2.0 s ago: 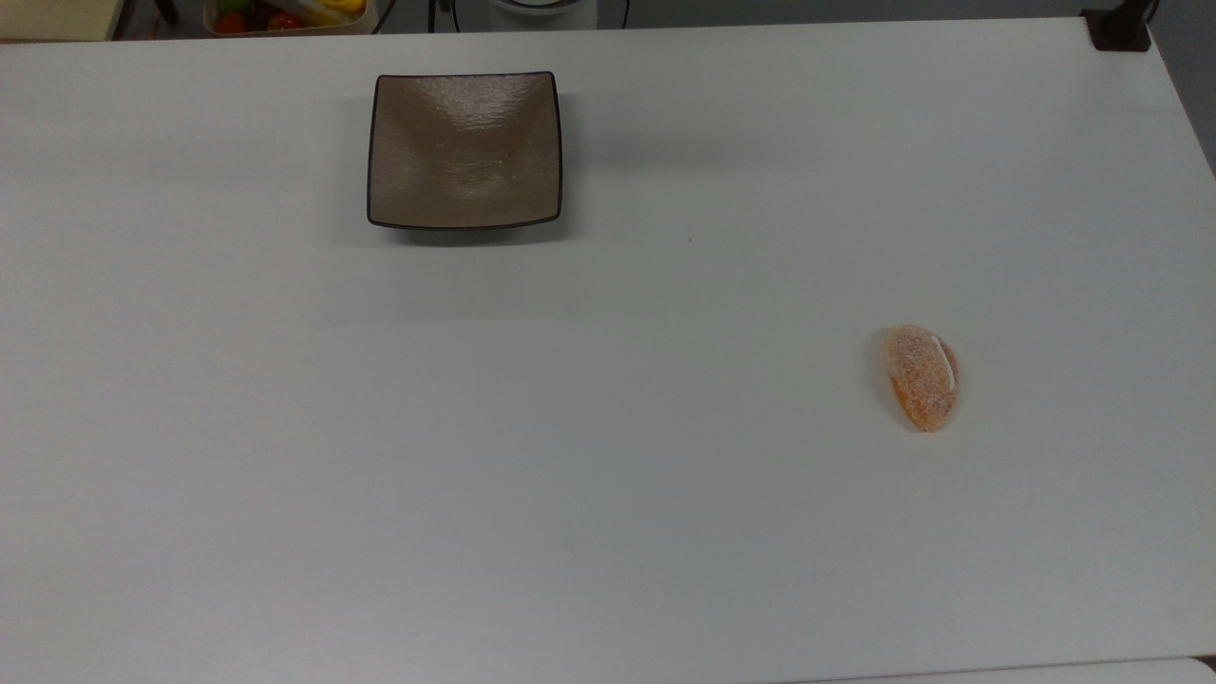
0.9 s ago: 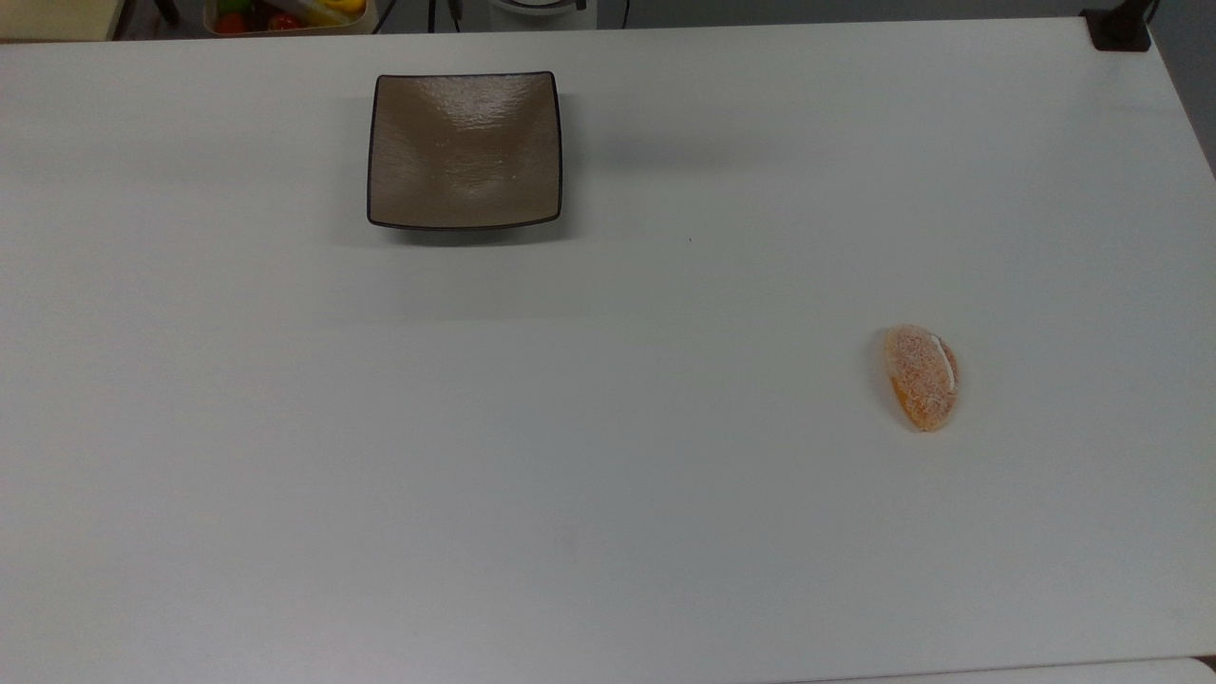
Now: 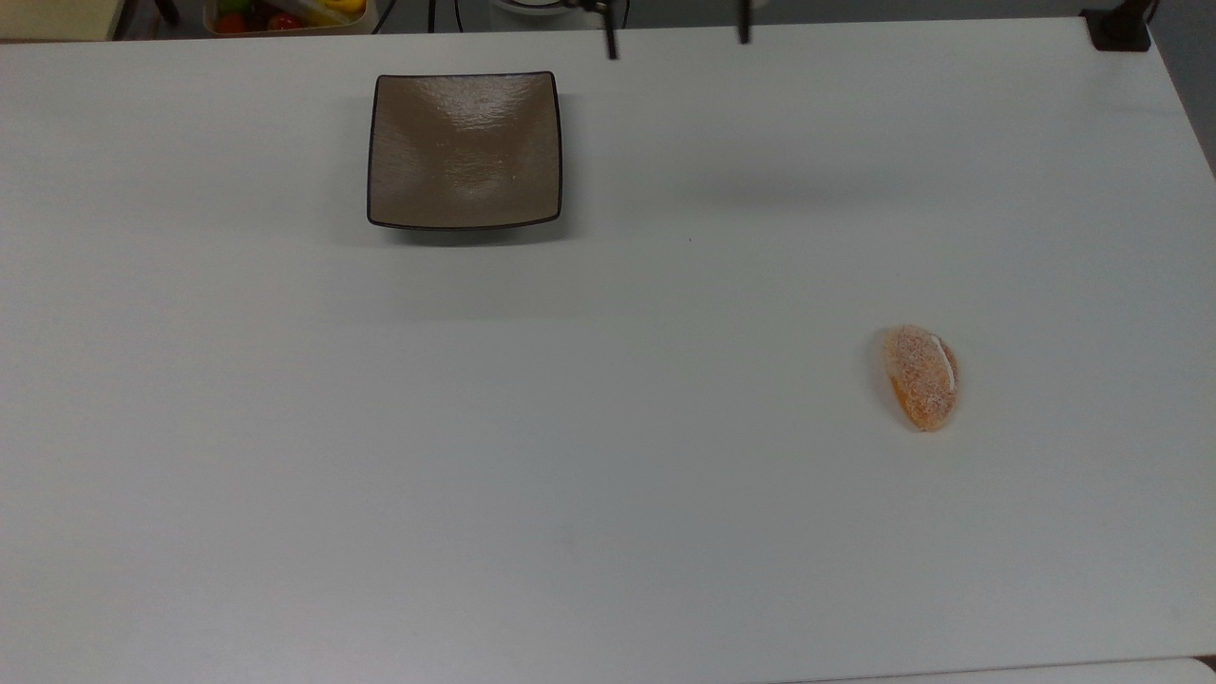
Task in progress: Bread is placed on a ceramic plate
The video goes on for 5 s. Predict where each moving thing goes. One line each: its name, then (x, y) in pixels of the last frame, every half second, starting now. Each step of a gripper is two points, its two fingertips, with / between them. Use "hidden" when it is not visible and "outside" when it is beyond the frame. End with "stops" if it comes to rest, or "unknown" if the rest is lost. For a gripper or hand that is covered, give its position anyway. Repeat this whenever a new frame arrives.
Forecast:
oval bread roll: (921, 378) (921, 378) (921, 378) (921, 378) (921, 378) (922, 378) (926, 378) (929, 379) (935, 374) (889, 323) (797, 211)
gripper: (621, 51)/(740, 39) (782, 163)/(895, 148) (850, 264)/(951, 247) (868, 322)/(960, 305) (885, 353)/(970, 335) (880, 374)/(961, 357) (894, 375)/(962, 358) (913, 376)/(945, 368) (928, 372)/(946, 368) (892, 325)/(912, 322) (798, 213)/(820, 212)

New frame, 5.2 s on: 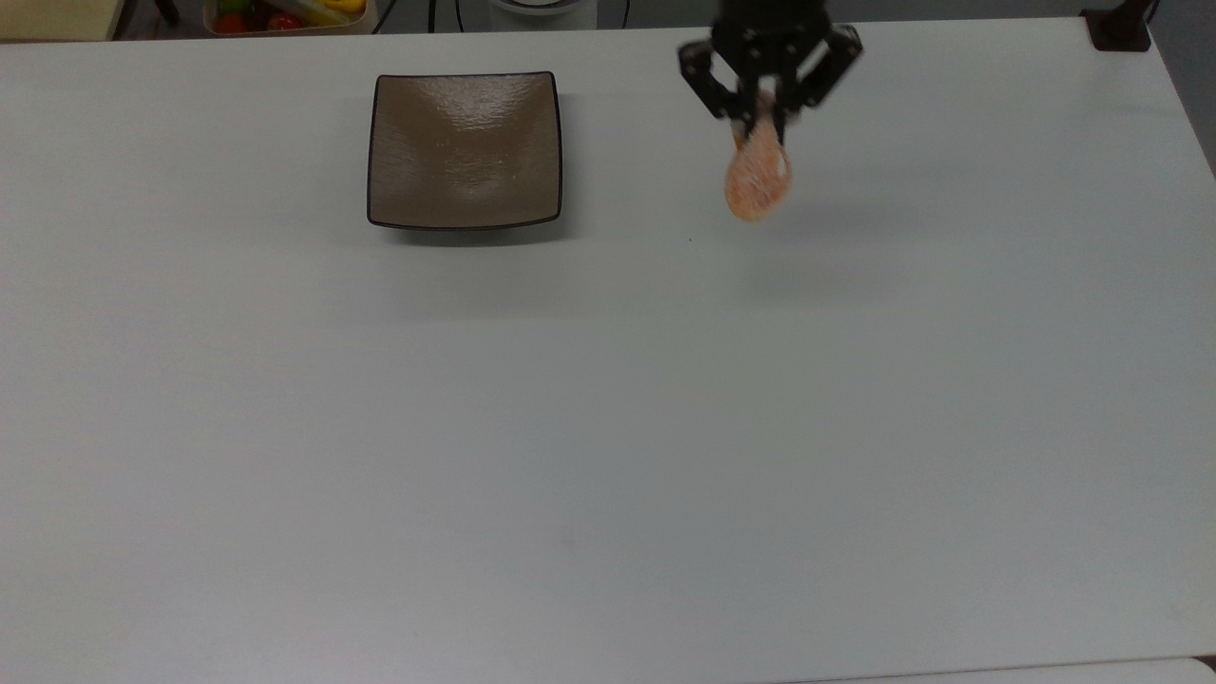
oval bread roll: (758, 160) (626, 102) (538, 110) (492, 137) (480, 155) stops
gripper: (750, 148)/(772, 146) (615, 94)/(636, 90) (528, 98)/(546, 94) (483, 128)/(501, 125) (467, 146)/(490, 143) (453, 148)/(505, 141) (441, 146)/(515, 136) (425, 64)/(519, 52) outside outside (446, 23)/(558, 18)

